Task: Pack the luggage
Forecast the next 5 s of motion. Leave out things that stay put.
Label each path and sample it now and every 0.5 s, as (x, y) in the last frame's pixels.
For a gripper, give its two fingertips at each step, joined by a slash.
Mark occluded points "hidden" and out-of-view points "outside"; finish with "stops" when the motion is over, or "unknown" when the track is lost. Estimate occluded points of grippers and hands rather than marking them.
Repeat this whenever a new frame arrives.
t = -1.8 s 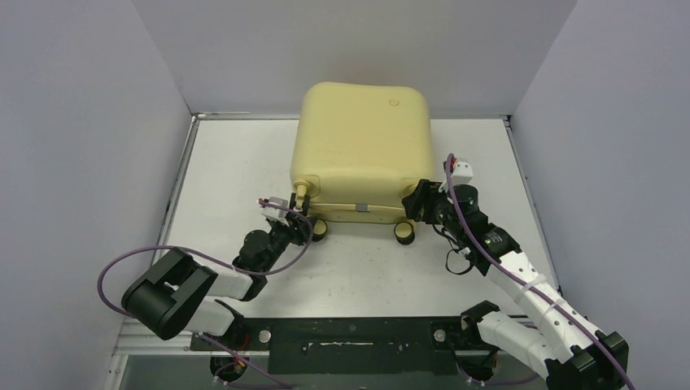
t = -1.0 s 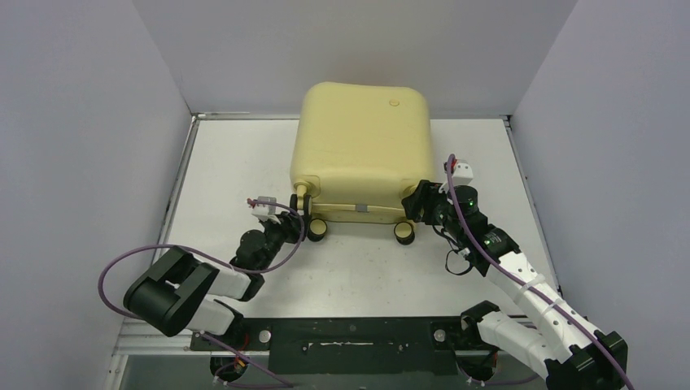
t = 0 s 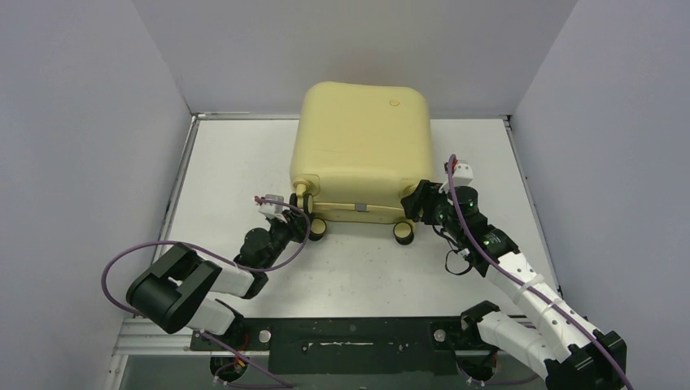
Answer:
robot's left gripper: (311, 212)/(313, 212) (313, 213)/(313, 213) (315, 215)/(315, 215) (311, 212)/(311, 212) (301, 214)/(310, 216) (299, 210)/(312, 211) (310, 208)/(310, 208) (308, 210)/(308, 210) (318, 219)/(318, 219) (326, 216)/(327, 216) (289, 212)/(306, 214)

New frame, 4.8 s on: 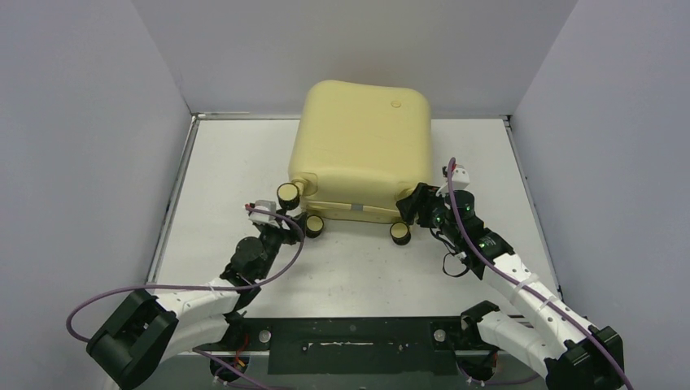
robot's left gripper: (288, 209)/(305, 211) (287, 216)/(304, 217) (287, 218)/(307, 220) (293, 207)/(313, 211) (305, 205)/(312, 207) (307, 206)/(307, 206) (310, 210)/(311, 210) (310, 215)/(310, 215) (319, 221)/(319, 221) (352, 223)/(352, 223) (409, 235)/(409, 235)

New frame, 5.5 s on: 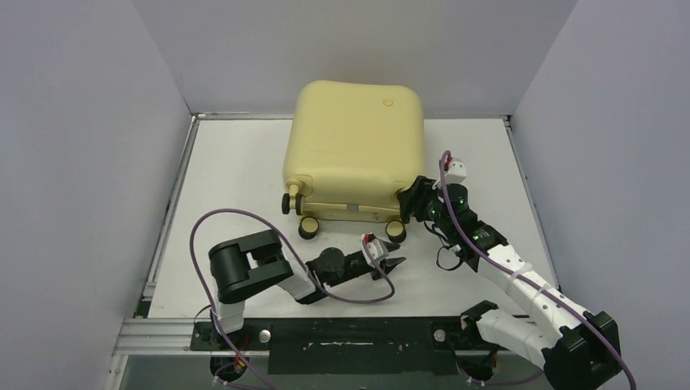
yellow hard-shell suitcase: (355, 155) (355, 155) (355, 155) (345, 153) (341, 152) (341, 152) (341, 152) (340, 155) (340, 163) stops
robot's left gripper: (402, 247)/(406, 256) (344, 209)/(366, 226) (276, 198)/(300, 193) (271, 209)/(296, 206) (282, 218)/(306, 220) (277, 211)/(299, 210) (278, 210)/(299, 208) (284, 215)/(306, 214) (282, 221)/(304, 222) (287, 226)/(305, 231) (302, 219)/(318, 229)
robot's right gripper: (400, 196)/(415, 198) (417, 175)/(447, 181) (387, 200)/(411, 200) (365, 208)/(379, 211) (348, 211)/(377, 211) (431, 123)/(452, 139) (413, 78)/(432, 90) (394, 99)/(410, 102) (406, 122)/(422, 125) stops

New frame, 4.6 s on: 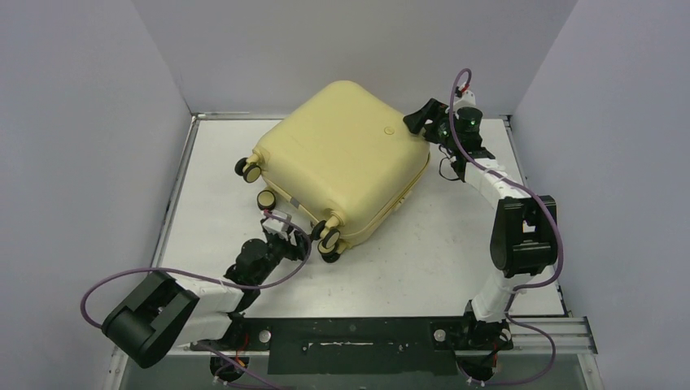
robot's left gripper: (295, 227)/(313, 234) (301, 216)/(317, 226) (307, 215)/(318, 222) (313, 217)/(319, 221) (315, 218)/(315, 218) (321, 228)/(321, 228) (325, 243)/(325, 243) (329, 247)/(329, 247) (327, 248)/(327, 248) stops
robot's right gripper: (404, 118)/(420, 125) (404, 118)/(420, 124) (403, 118)/(420, 124) (404, 118)/(419, 124) (404, 118)/(419, 124) (404, 118)/(419, 125) (400, 120)/(414, 128) (409, 133)/(431, 148) (352, 202)/(379, 205) (335, 232)/(363, 231) (321, 252)/(348, 255)

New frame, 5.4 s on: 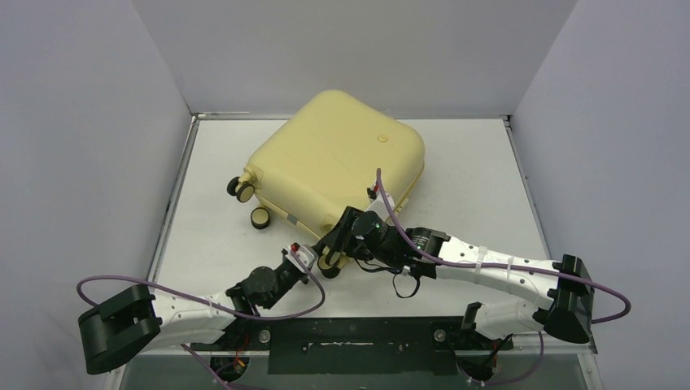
robot's left gripper: (322, 247)/(322, 247) (328, 253)/(328, 253) (331, 259)/(331, 259) (352, 259)/(352, 259) (363, 252)/(363, 252) (367, 271)/(378, 293) (338, 253)/(359, 284) (320, 228)/(351, 244) (309, 227)/(342, 238) stops
robot's right gripper: (326, 240)/(339, 245) (328, 240)/(339, 243) (329, 240)/(340, 243) (333, 238)/(344, 242) (344, 232)/(354, 236) (339, 230)/(353, 235) (378, 237)/(400, 233) (350, 261)/(370, 252) (350, 246)/(367, 244) (354, 246)/(357, 245) (353, 248)/(353, 248)

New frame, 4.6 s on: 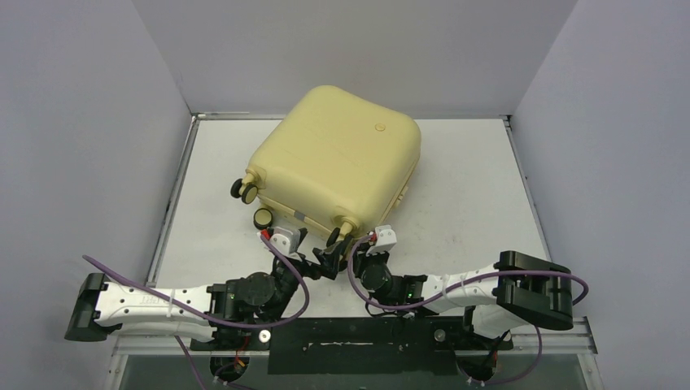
robot's left gripper: (308, 229)/(341, 240) (307, 227)/(341, 235) (335, 221)/(366, 232) (339, 224)/(362, 233) (349, 224)/(362, 229) (344, 224)/(356, 228) stops
robot's right gripper: (353, 247)/(354, 247) (354, 248)/(354, 248) (359, 248)/(359, 248) (361, 248)/(361, 248) (367, 247)/(367, 247) (376, 244)/(376, 244) (351, 250)/(369, 243) (345, 243)/(361, 238) (348, 240)/(358, 238) (346, 241)/(353, 240) (346, 241)/(346, 241)

